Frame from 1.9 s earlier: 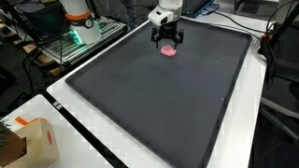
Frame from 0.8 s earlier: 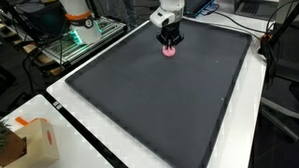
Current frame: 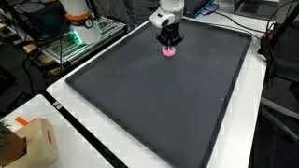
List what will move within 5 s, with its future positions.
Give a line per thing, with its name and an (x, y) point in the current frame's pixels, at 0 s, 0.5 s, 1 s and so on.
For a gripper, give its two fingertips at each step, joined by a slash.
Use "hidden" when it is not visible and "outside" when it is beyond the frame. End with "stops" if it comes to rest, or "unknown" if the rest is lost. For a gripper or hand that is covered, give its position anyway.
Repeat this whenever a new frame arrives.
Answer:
gripper: (168, 50)/(169, 50) (165, 50)/(173, 50) (162, 45)/(179, 46) (157, 46)/(174, 48) (150, 48)/(167, 51) (147, 51)/(163, 54) (146, 53)/(162, 57) (150, 54)/(167, 57) (155, 57)/(172, 56) (165, 55)/(180, 49) (172, 52)/(182, 44)

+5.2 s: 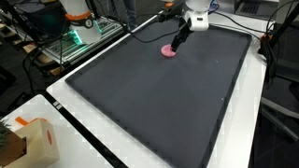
gripper: (174, 51)/(182, 42) (177, 49)/(179, 40) (179, 45)/(175, 37) (176, 44)/(168, 37) (172, 41)/(162, 36) (170, 40)/(159, 35) (170, 39)/(159, 34) (171, 39)/(160, 34) (174, 39)/(162, 34) (176, 42)/(166, 36) (179, 46)/(174, 38)

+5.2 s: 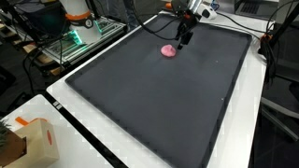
gripper: (179, 49)/(176, 41) (176, 56)/(180, 47) (171, 61)/(181, 53) (162, 62)/(178, 56) (153, 56)/(171, 55) (153, 52)/(170, 55) (154, 51)/(170, 55) (156, 45)/(173, 48) (159, 33)/(177, 34) (160, 25)/(179, 26) (161, 25)/(180, 25)

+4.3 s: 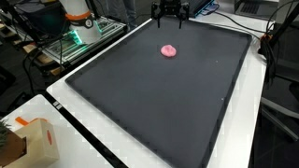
gripper: (160, 27)/(179, 28) (161, 25)/(180, 25) (161, 28)/(179, 30) (163, 37)/(179, 41) (163, 45)/(177, 50) (165, 49)/(174, 53) (169, 51)/(171, 51) (170, 51)/(170, 51) (169, 51)/(170, 51) (166, 49)/(173, 52) (163, 44)/(177, 50)

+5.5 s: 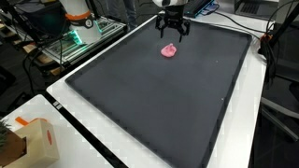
gripper: (162, 38)/(179, 41) (160, 32)/(179, 33) (163, 26)/(179, 23) (168, 28)/(179, 23) (173, 31)/(177, 26) (176, 36)/(174, 30) (176, 37)/(169, 32) (176, 39)/(168, 32) (177, 39)/(168, 33) (180, 39)/(171, 32) (184, 39)/(178, 32)

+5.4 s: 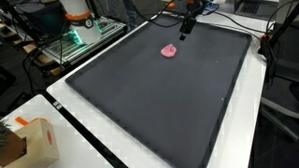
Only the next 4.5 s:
gripper: (182, 40)/(181, 32) (172, 42)/(179, 35) (164, 47)/(178, 41) (158, 53)/(174, 50) (153, 54)/(170, 55) (154, 53)/(169, 58) (152, 53)/(167, 60) (152, 53)/(166, 59) (154, 51)/(168, 57) (158, 47)/(174, 51)

